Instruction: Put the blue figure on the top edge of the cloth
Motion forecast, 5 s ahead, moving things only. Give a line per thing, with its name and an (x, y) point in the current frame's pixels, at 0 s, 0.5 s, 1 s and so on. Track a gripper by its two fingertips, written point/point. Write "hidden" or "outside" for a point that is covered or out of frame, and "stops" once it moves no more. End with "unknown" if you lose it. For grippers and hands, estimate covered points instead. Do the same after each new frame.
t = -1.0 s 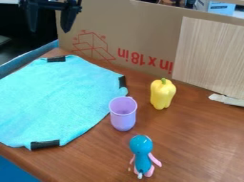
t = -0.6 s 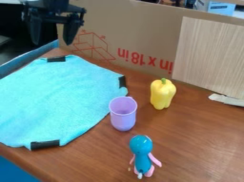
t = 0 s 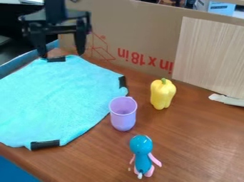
blue and pink toy figure: (143, 156) (143, 156) (143, 156) (143, 156) (142, 155) (141, 155) (135, 146) (128, 135) (117, 90) (105, 62) (99, 63)
black robot gripper: (44, 59)/(80, 55) (57, 81)/(95, 75) (85, 120)/(126, 115) (106, 145)/(145, 141) (114, 153)/(153, 150) (118, 153)/(154, 150) (115, 143)/(146, 140) (110, 131)/(136, 126) (101, 86)/(124, 81) (91, 59)/(110, 55) (88, 62)/(103, 57)

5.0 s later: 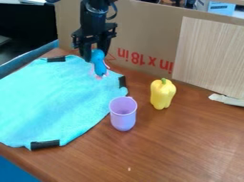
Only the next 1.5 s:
blue and pink toy figure: (99, 63) (97, 65) (97, 71) (98, 70)
black robot gripper: (88, 62)/(103, 57) (87, 63)/(102, 58) (87, 70)/(102, 64) (85, 72)/(103, 65)

